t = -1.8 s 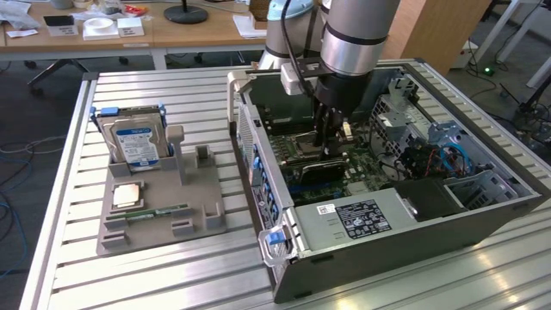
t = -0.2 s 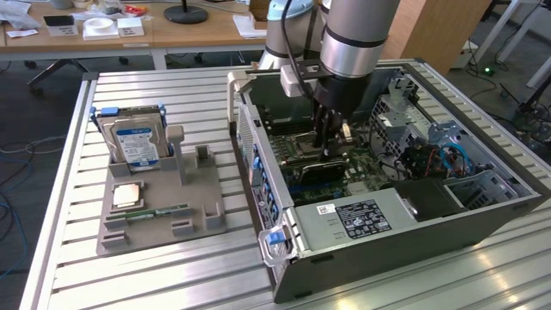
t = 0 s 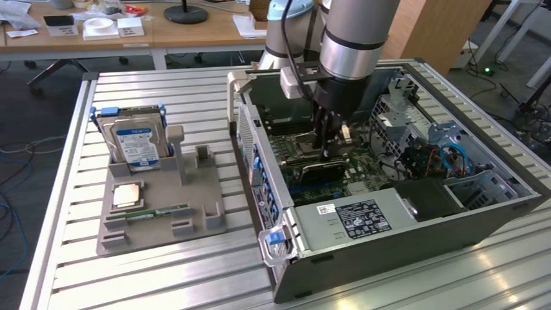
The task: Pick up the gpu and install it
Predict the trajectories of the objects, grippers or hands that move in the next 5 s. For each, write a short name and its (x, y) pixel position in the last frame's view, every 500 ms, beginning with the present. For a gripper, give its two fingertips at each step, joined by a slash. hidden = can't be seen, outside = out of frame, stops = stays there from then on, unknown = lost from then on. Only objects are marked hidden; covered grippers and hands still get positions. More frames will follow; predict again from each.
gripper: (318, 149)/(324, 162) (317, 153)/(322, 165) (317, 154)/(322, 166) (316, 156)/(321, 169) (315, 159)/(320, 171) (315, 160)/(320, 172) (313, 162)/(318, 174) stops

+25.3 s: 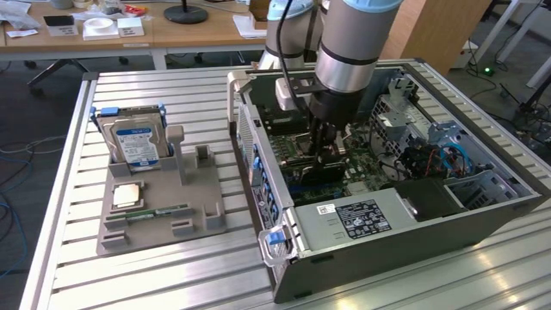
gripper: (314, 156)/(318, 166) (316, 151)/(320, 161) (317, 145)/(322, 156) (319, 140)/(323, 150) (320, 136)/(324, 147) (320, 136)/(325, 146) (320, 136)/(325, 146) (320, 137)/(324, 145) (322, 141)/(322, 141) stops

